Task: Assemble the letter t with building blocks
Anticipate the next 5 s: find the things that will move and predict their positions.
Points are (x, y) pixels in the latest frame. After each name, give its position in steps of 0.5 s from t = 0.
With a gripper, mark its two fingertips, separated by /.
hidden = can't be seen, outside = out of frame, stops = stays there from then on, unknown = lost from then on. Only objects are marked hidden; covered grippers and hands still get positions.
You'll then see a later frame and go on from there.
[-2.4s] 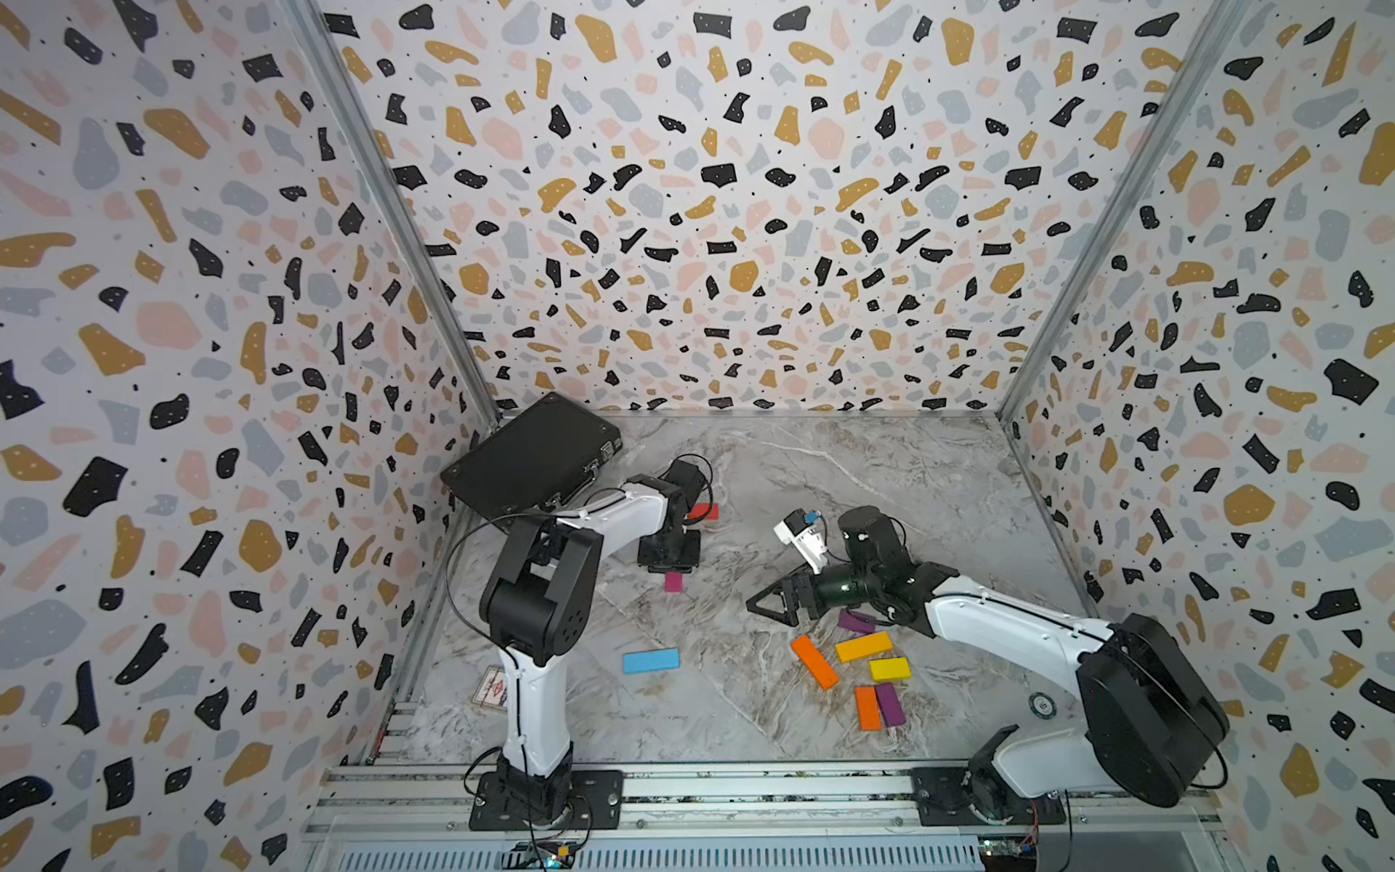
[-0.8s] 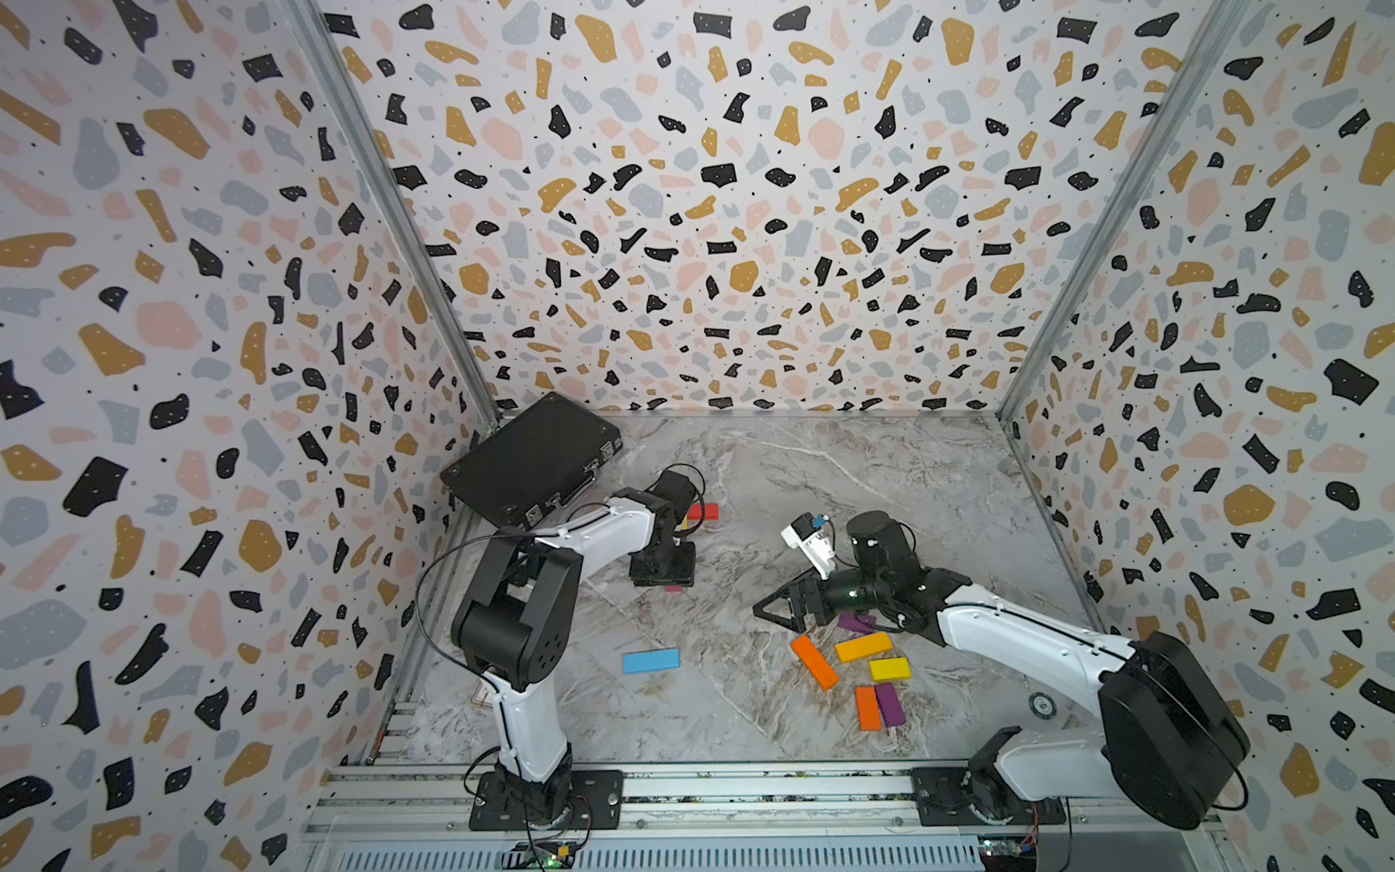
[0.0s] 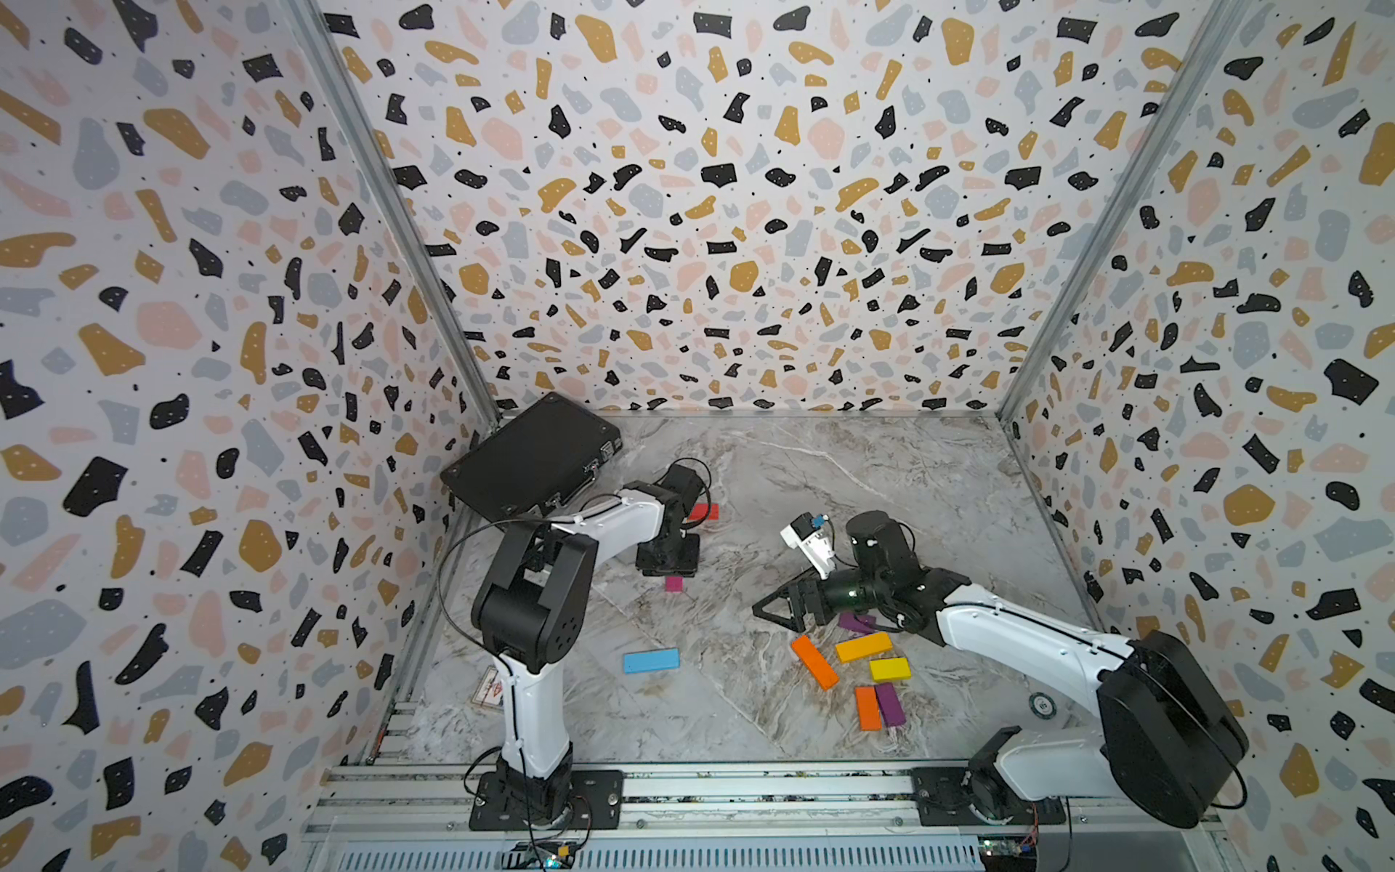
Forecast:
left gripper: (660, 576)/(689, 576) (663, 576)/(691, 576) (663, 576)/(691, 576) (663, 576)/(691, 576) (671, 600)/(687, 586) (679, 625)/(684, 597) (656, 646)/(648, 611) (624, 671)/(609, 631) (608, 687)/(589, 645) (610, 687)/(590, 644) (614, 681)/(596, 637)
right gripper: (754, 610)/(793, 630) (754, 610)/(793, 630) (754, 610)/(793, 630) (754, 610)/(793, 630) (757, 626)/(794, 645) (760, 641)/(795, 659) (732, 662)/(769, 677) (687, 679)/(725, 687) (665, 682)/(680, 656) (663, 678)/(669, 653) (676, 682)/(678, 658)

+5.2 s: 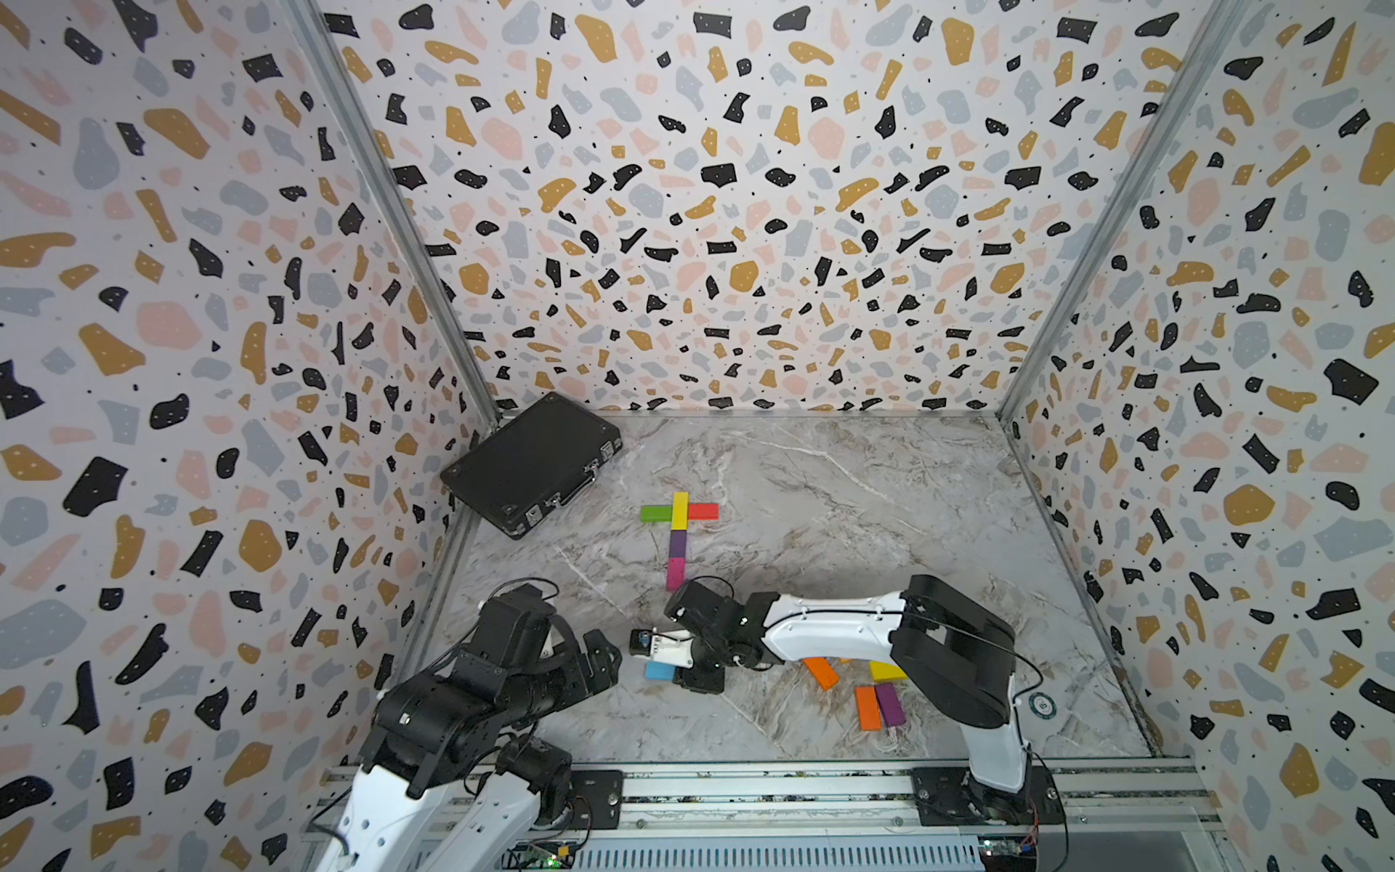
light blue block: (669, 671) (737, 613) (724, 594) (720, 585) stops
left gripper: (617, 678)/(599, 632) (665, 615)/(656, 576) (662, 574)/(642, 543) (658, 558)/(633, 530) (645, 560)/(619, 530) stops
right gripper: (684, 687)/(687, 663) (750, 628)/(754, 606) (736, 608)/(739, 586) (732, 598)/(734, 576) (728, 599)/(730, 578) (725, 599)/(728, 577) (723, 596)/(725, 576) (720, 596)/(724, 574) (726, 592)/(734, 568) (745, 582)/(745, 558) (752, 596)/(743, 569)

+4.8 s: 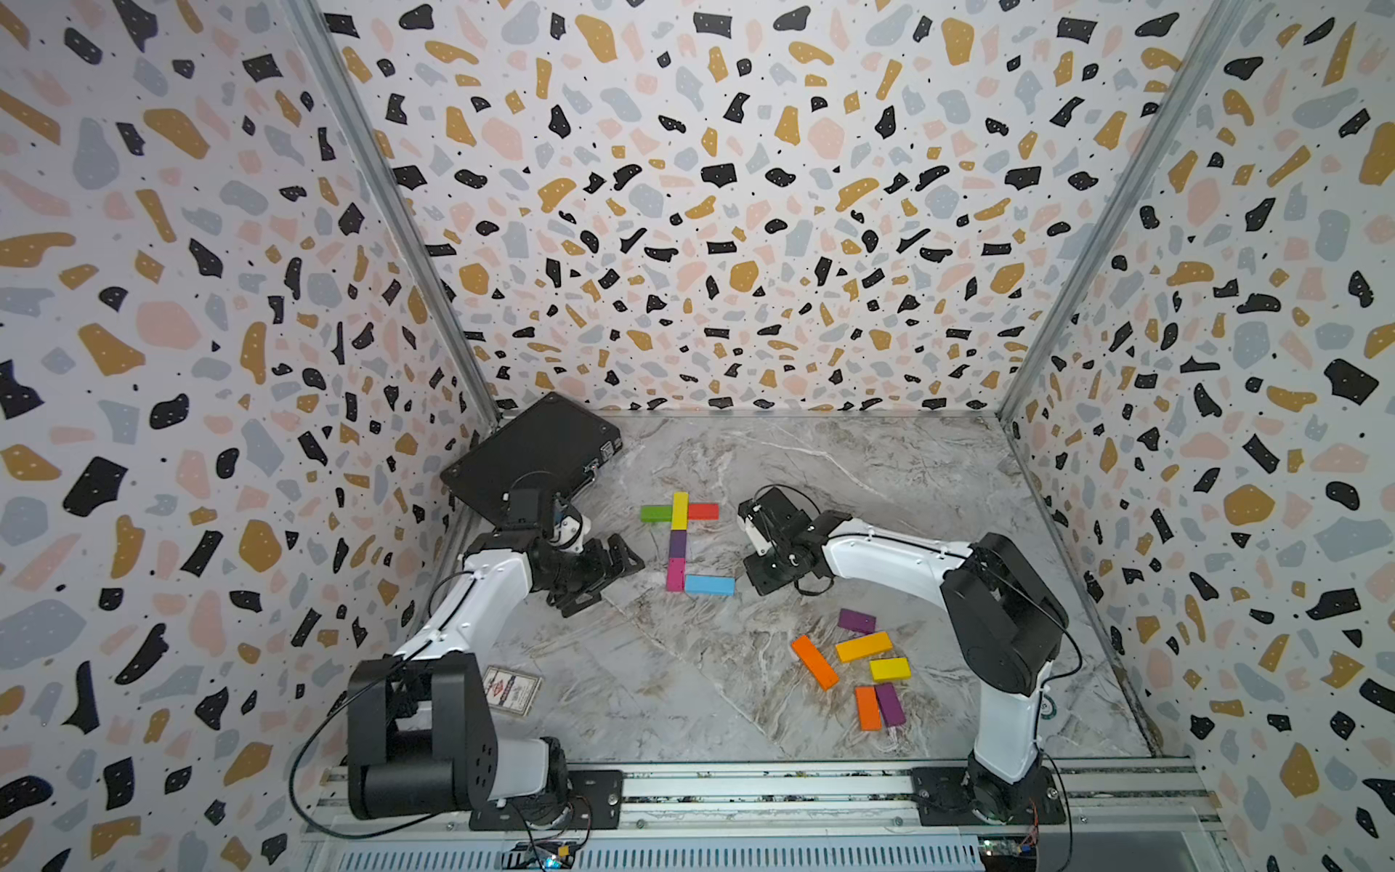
left gripper: (643, 567)/(619, 536) (641, 567)/(617, 534) (641, 567)/(617, 536) (641, 567)/(617, 536) (647, 570)/(625, 539) (680, 586)/(664, 553) (714, 604)/(701, 569) (726, 637)/(714, 602) stops
right gripper: (758, 593)/(748, 567) (743, 599)/(737, 573) (739, 599)/(732, 573) (737, 598)/(730, 572) (742, 599)/(733, 571) (771, 605)/(758, 572) (808, 625)/(791, 586) (834, 644)/(817, 608) stops

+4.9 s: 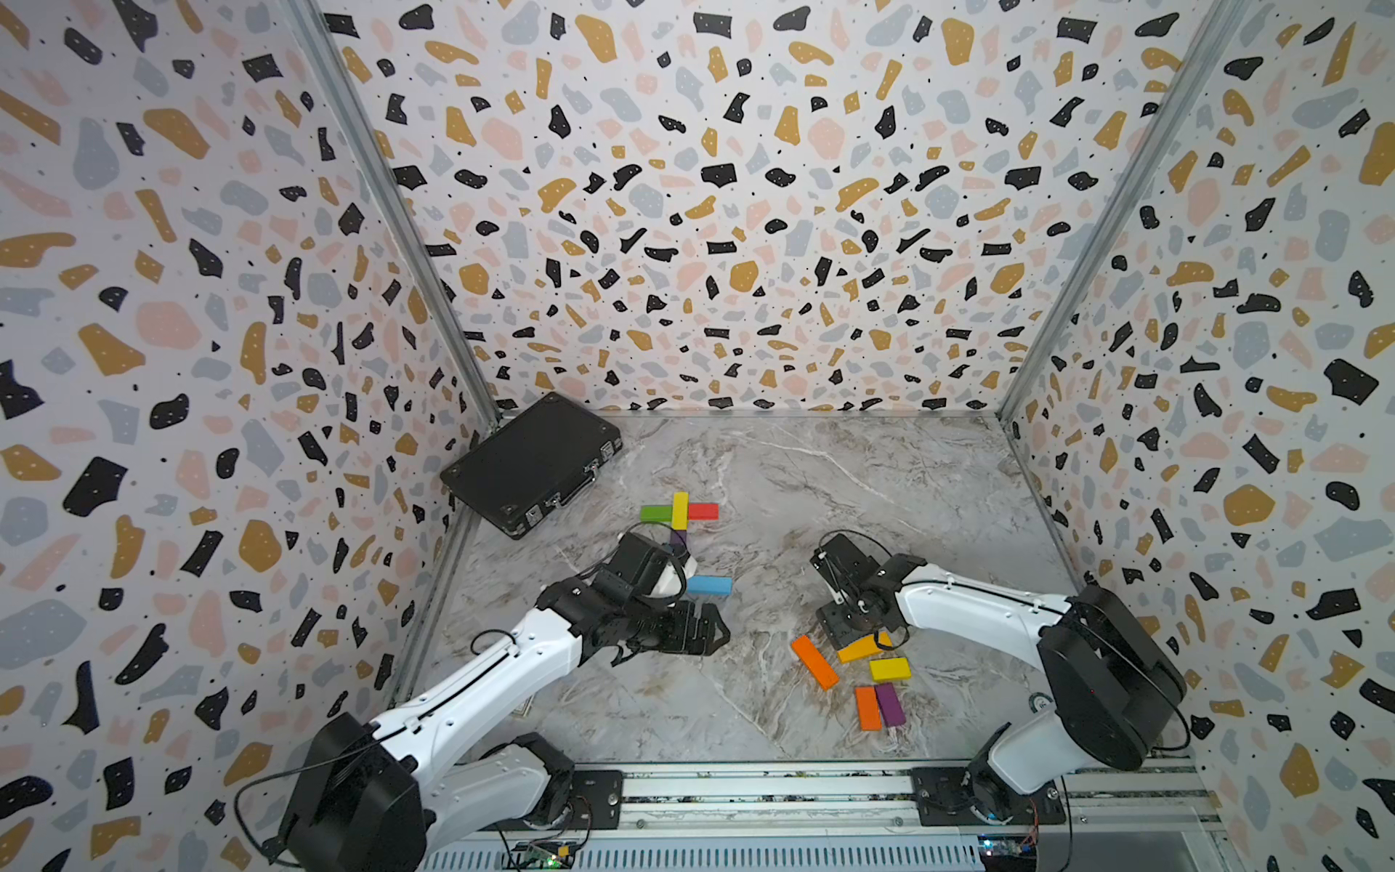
long orange block: (813, 661) (813, 661) (813, 661) (816, 662) (813, 652) (815, 582) (817, 525) stops
left gripper: (728, 643)/(717, 608) (718, 643)/(707, 606) (706, 639)/(693, 602) (711, 637)/(696, 600) (715, 613)/(697, 578) (722, 563)/(706, 533) (728, 523)/(713, 497) stops
right gripper: (837, 645)/(820, 613) (827, 657)/(808, 622) (813, 676)/(793, 639) (810, 674)/(820, 654) (804, 663)/(826, 650) (806, 585)/(829, 578) (806, 523)/(830, 520) stops

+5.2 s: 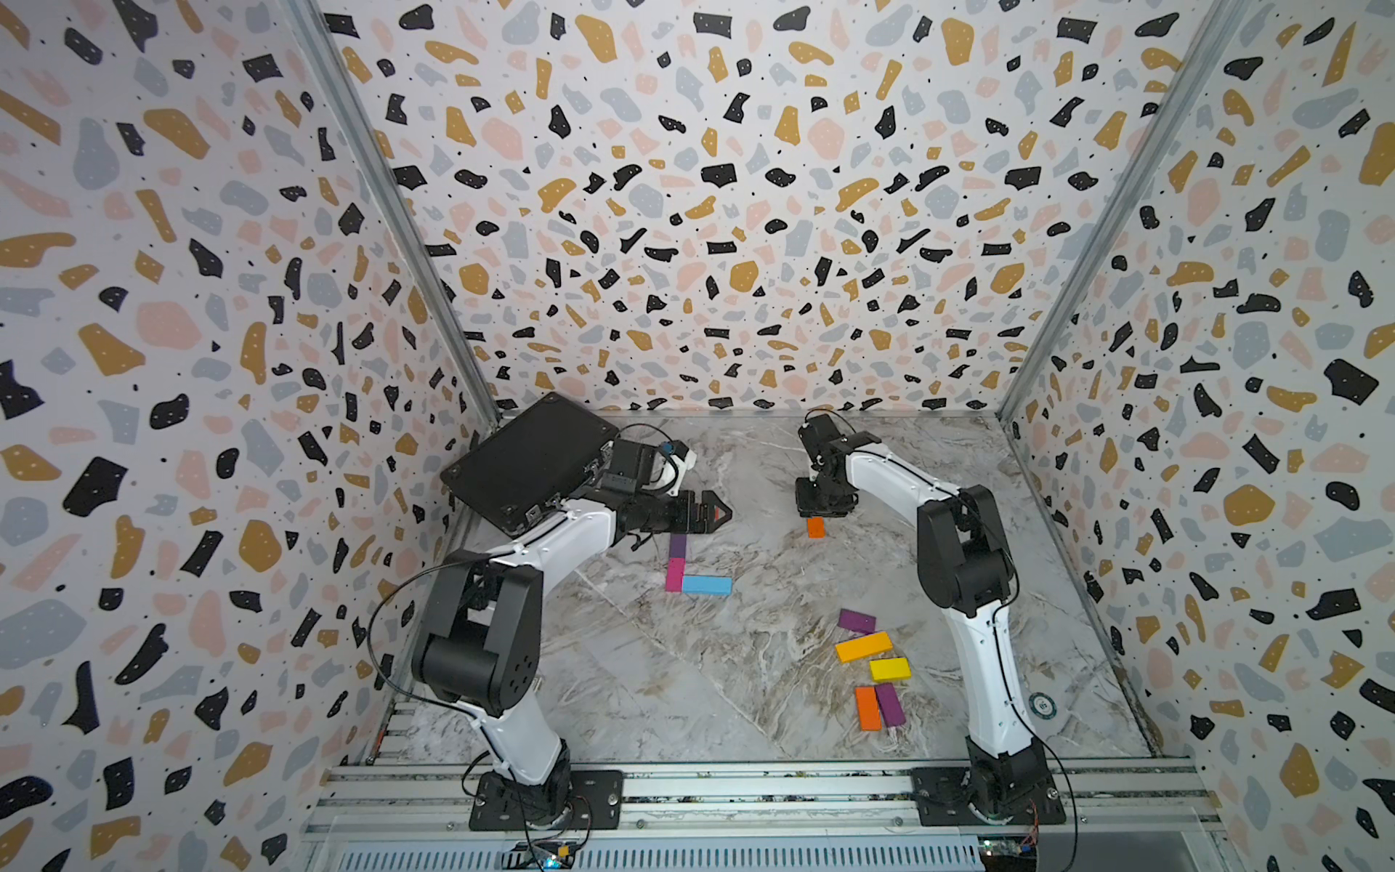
left gripper: (728, 521)/(713, 493) (733, 524)/(723, 497) (759, 560)/(772, 538) (785, 634)/(804, 621) (817, 630)/(839, 617) (830, 639)/(852, 621) (836, 640)/(858, 621) (842, 640)/(863, 621) (845, 637)/(863, 619) (842, 637)/(861, 621) (789, 614)/(810, 600)
right gripper: (802, 514)/(826, 512) (803, 518)/(831, 509) (840, 553)/(832, 518) (887, 669)/(859, 634) (894, 691)/(859, 654) (894, 691)/(859, 654) (894, 691)/(857, 654) (893, 691)/(856, 654) (892, 691)/(855, 654) (892, 691)/(854, 654) (879, 654)/(844, 621)

